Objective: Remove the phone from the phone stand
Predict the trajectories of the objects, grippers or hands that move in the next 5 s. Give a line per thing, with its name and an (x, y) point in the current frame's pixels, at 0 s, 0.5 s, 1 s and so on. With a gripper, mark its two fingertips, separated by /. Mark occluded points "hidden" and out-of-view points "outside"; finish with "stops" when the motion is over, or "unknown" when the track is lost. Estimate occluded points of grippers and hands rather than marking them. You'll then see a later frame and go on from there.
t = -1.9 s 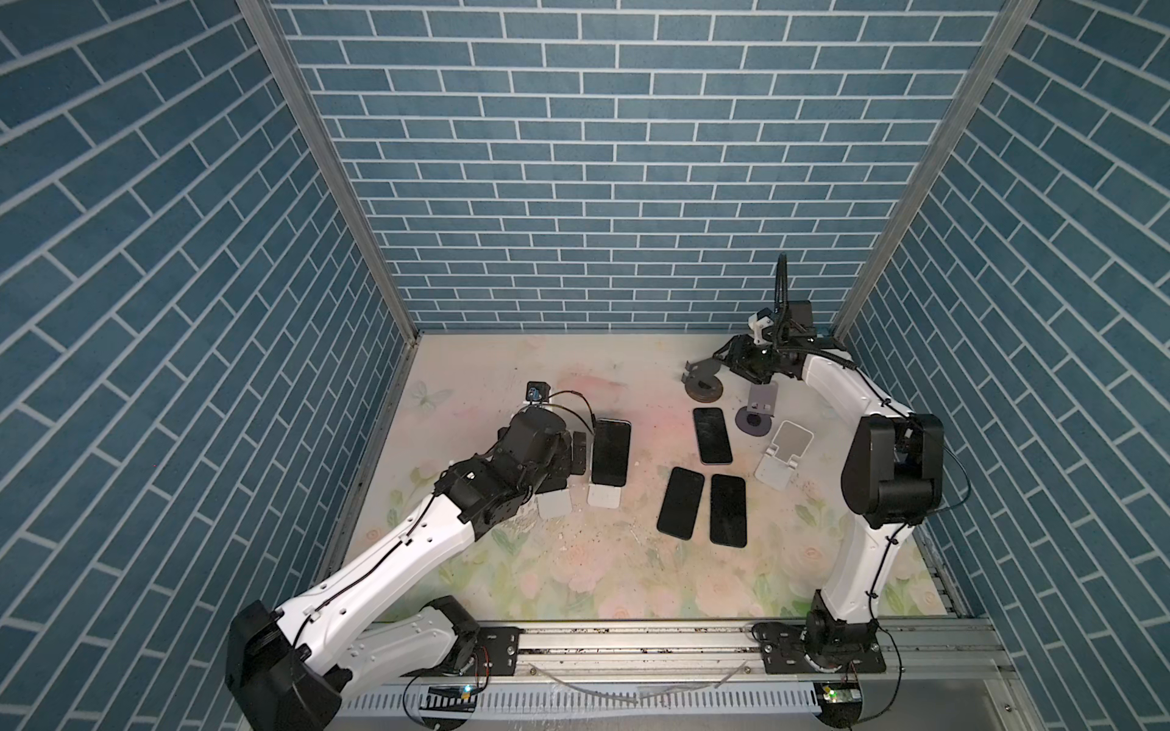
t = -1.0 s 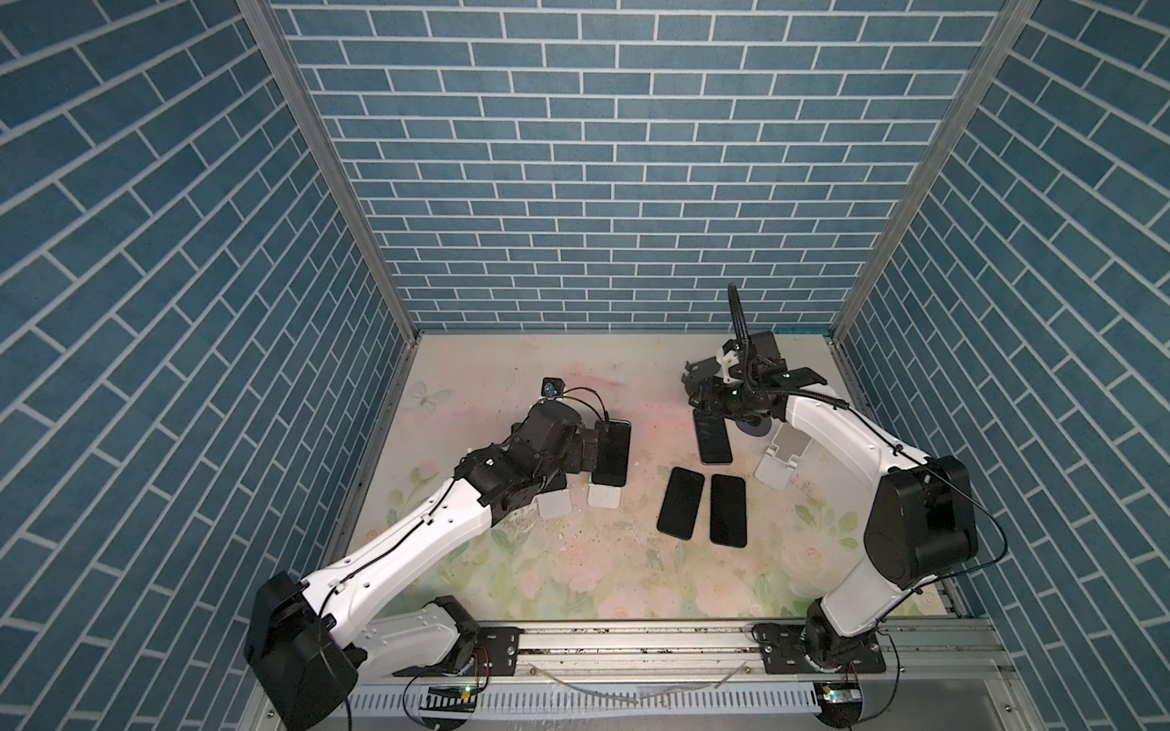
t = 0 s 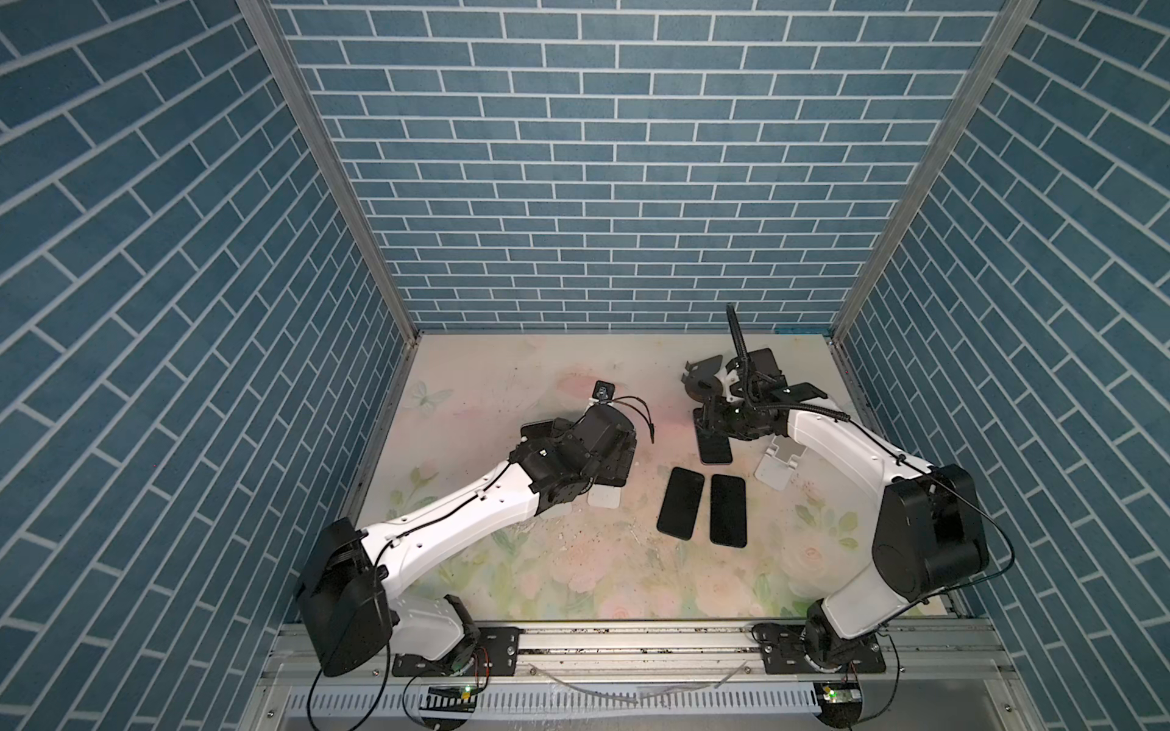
black smartphone: (611, 451) (611, 451) (611, 451) (611, 451) (611, 451) (612, 452) (614, 453) (614, 452) (618, 447) (633, 437) (649, 431)
robot's left gripper: (576, 429)/(624, 443) (581, 429)/(630, 440) (585, 433)/(633, 441) (596, 428)/(643, 437) (595, 427)/(642, 435) (596, 427)/(638, 433) (599, 427)/(635, 433) (599, 427)/(634, 432) (597, 422)/(634, 427) (610, 411)/(648, 417) (631, 401)/(669, 408)
robot's right gripper: (695, 422)/(717, 427) (698, 428)/(720, 433) (699, 431)/(721, 436) (701, 432)/(724, 436) (701, 432)/(724, 436) (701, 432)/(724, 437) (701, 433)/(724, 437) (701, 433)/(724, 437) (701, 433)/(724, 437) (708, 428)/(732, 432) (732, 423)/(758, 428)

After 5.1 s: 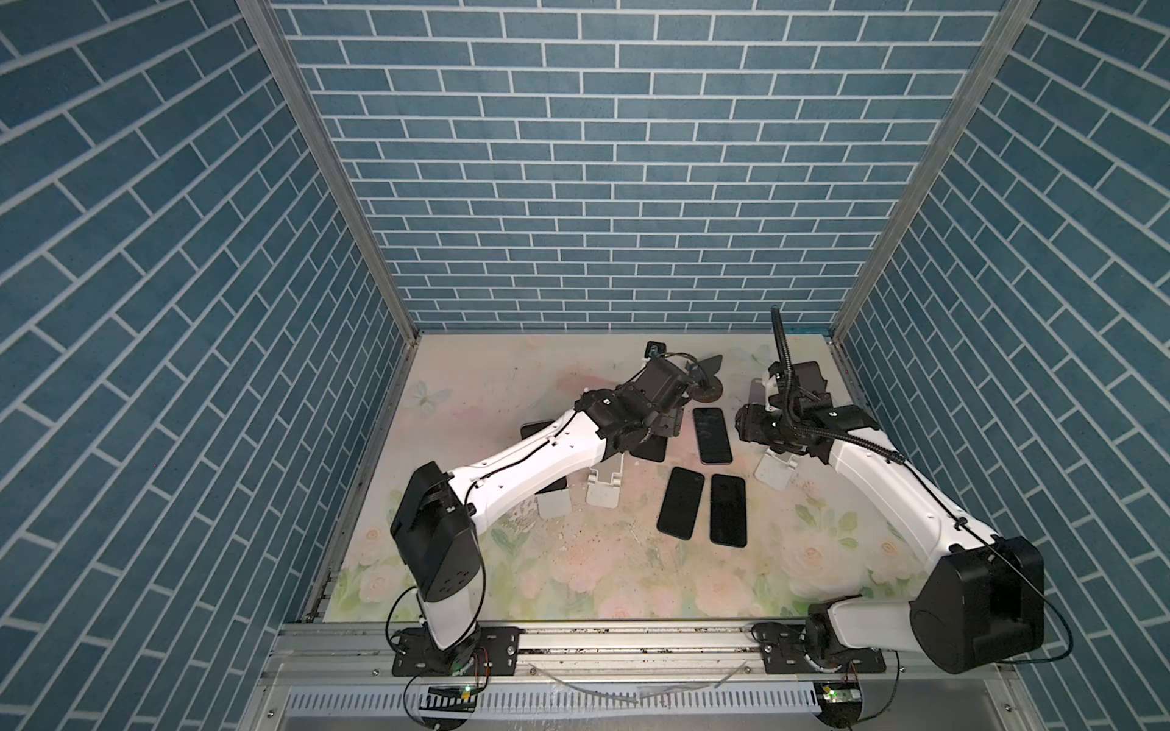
black smartphone: (653, 429) (671, 429) (674, 431) (664, 435) (656, 448) (649, 459) stops
robot's left gripper: (637, 399)/(674, 406) (660, 398)/(695, 407) (670, 399)/(703, 409) (654, 402)/(686, 411) (647, 418)/(678, 426) (639, 434)/(669, 442) stops
robot's right gripper: (736, 424)/(762, 429) (750, 429)/(777, 433) stops

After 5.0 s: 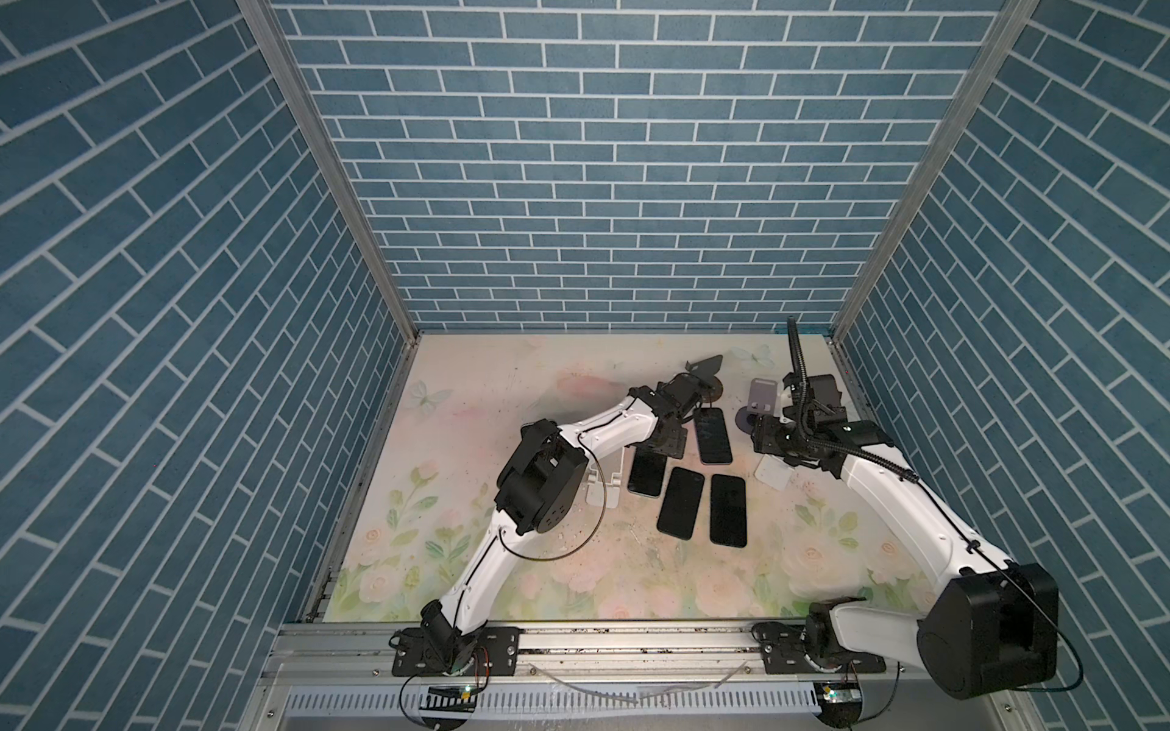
robot's left gripper: (635, 439)/(672, 447) (638, 425)/(677, 433) (643, 405)/(683, 415) (628, 396)/(671, 405) (601, 385)/(648, 394) (550, 395)/(603, 401) (509, 413)/(563, 415) (489, 424)/(544, 422) (479, 432)/(535, 430) (478, 438)/(533, 436) (479, 443)/(534, 441)
robot's right gripper: (753, 435)/(780, 439) (753, 435)/(780, 439) (752, 435)/(779, 439) (745, 435)/(772, 440) (712, 434)/(743, 436) (674, 431)/(705, 430) (631, 429)/(667, 424) (604, 436)/(647, 429) (591, 444)/(633, 437) (586, 442)/(629, 437) (588, 447)/(626, 444)

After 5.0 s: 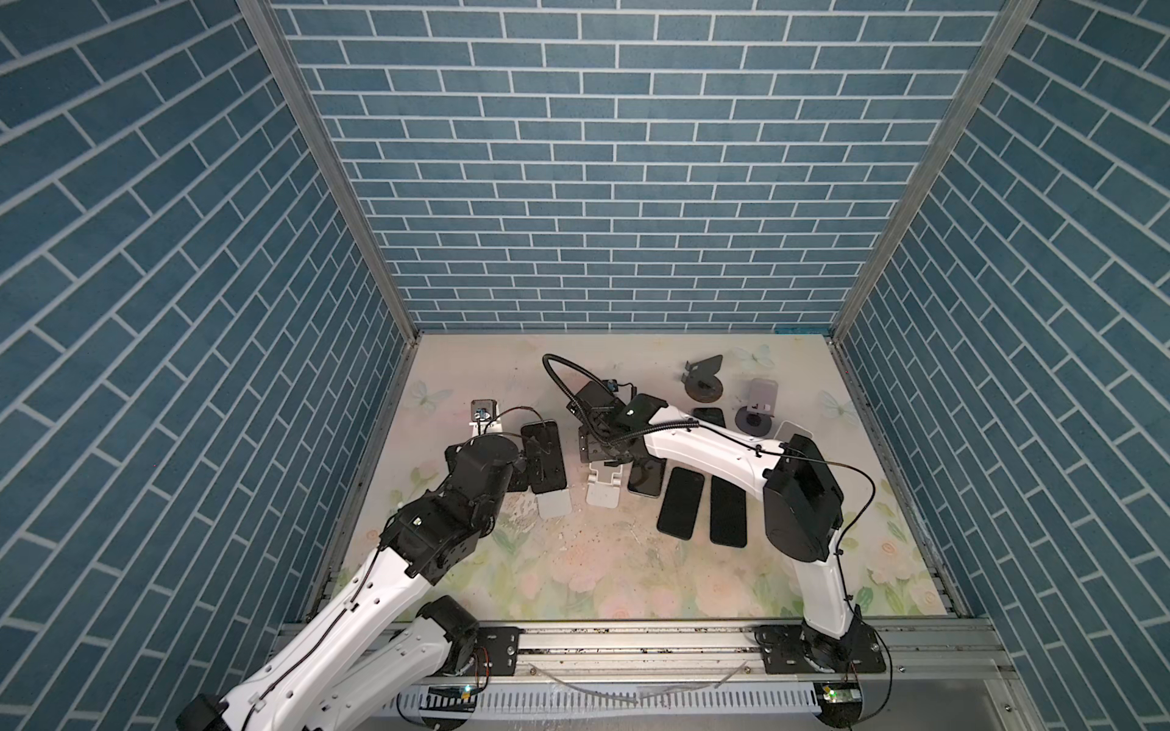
white folding phone stand: (605, 475) (605, 475) (604, 475) (602, 477) (604, 496) (605, 508) (605, 508) (605, 507) (602, 505) (604, 500) (614, 474)
robot's right gripper: (588, 447)/(626, 444) (589, 449)/(618, 447) (586, 449)/(614, 447) (578, 447)/(604, 442) (582, 434)/(596, 432) (592, 440)/(611, 436) (615, 469)/(634, 466) (610, 488)/(622, 487) (610, 488)/(611, 488) (611, 487)/(612, 487) (623, 461)/(624, 461)

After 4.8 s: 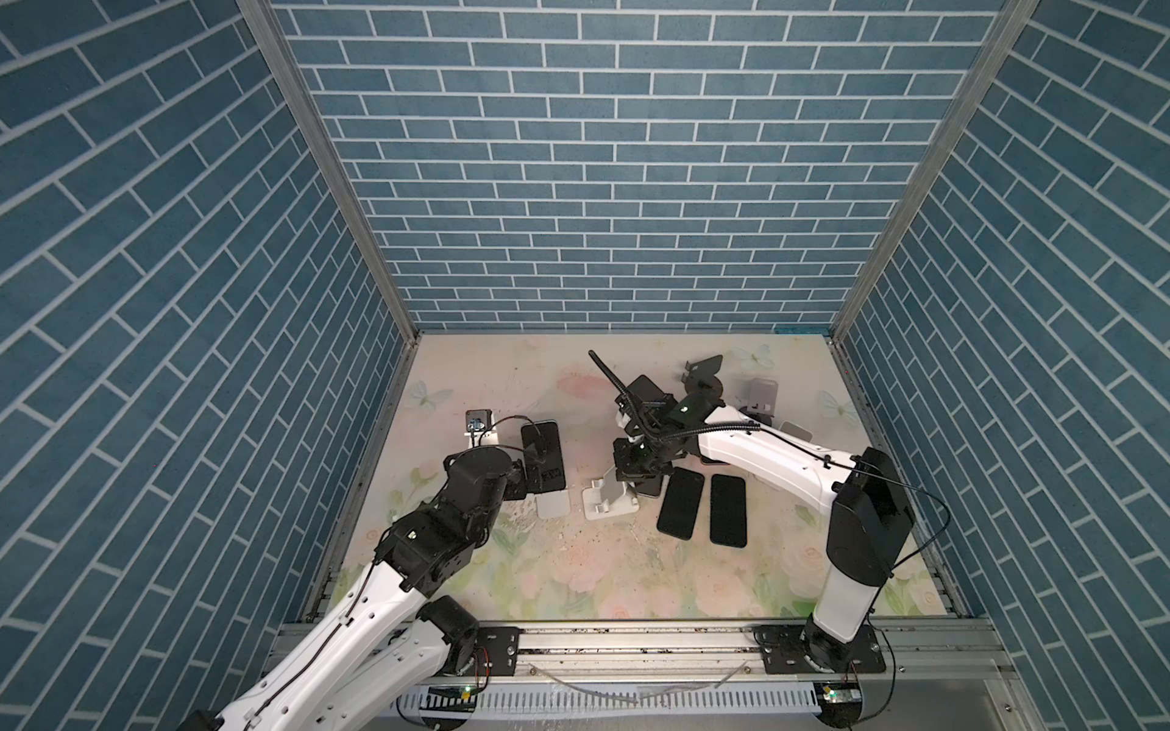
white folding phone stand: (611, 493) (618, 446) (635, 415) (650, 394) stops
robot's right gripper: (619, 477)/(620, 477) (633, 429)/(634, 430) (651, 387)/(652, 387) (668, 380)/(668, 380) (672, 379)/(672, 379) (672, 378)/(673, 378) (670, 367)/(673, 369) (667, 365)/(676, 369) (673, 364)/(686, 368) (672, 389)/(688, 392) (670, 409)/(693, 411)

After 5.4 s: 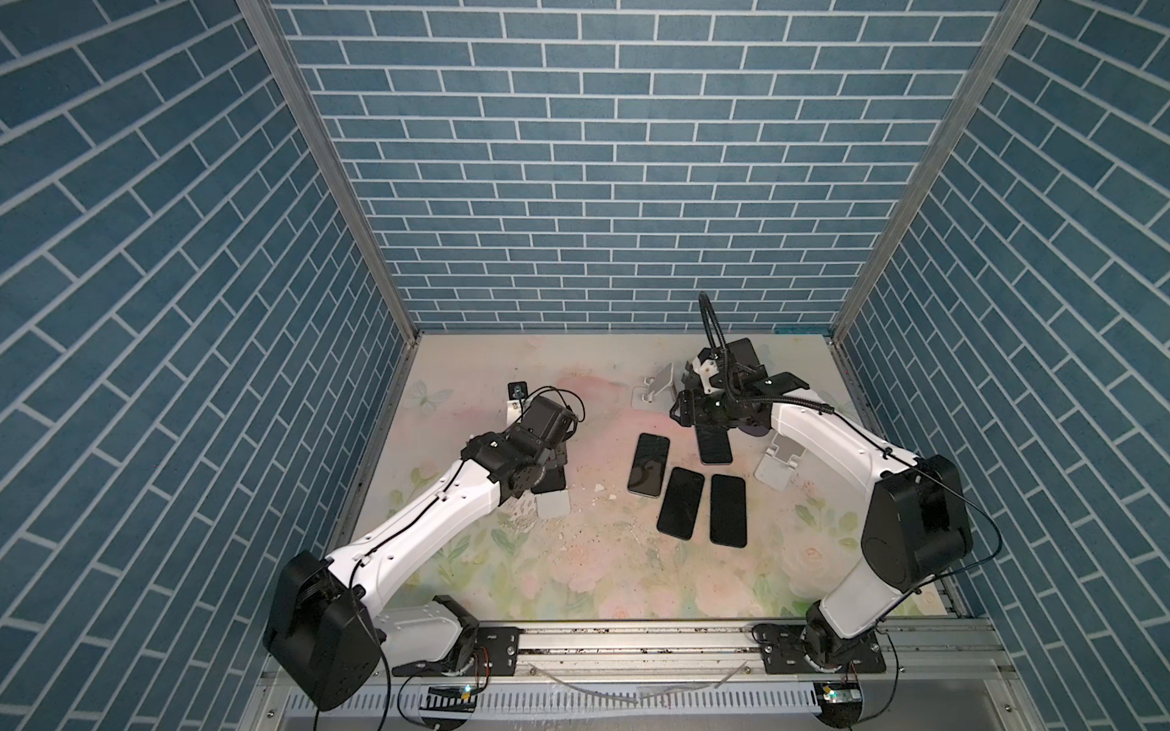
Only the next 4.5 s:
robot's left gripper: (499, 445)/(549, 439) (509, 444)/(559, 438) (519, 446)/(567, 439) (518, 447)/(567, 440) (517, 447)/(566, 440) (519, 451)/(565, 445) (527, 450)/(562, 446) (524, 450)/(559, 446) (520, 448)/(557, 445) (537, 429)/(575, 428)

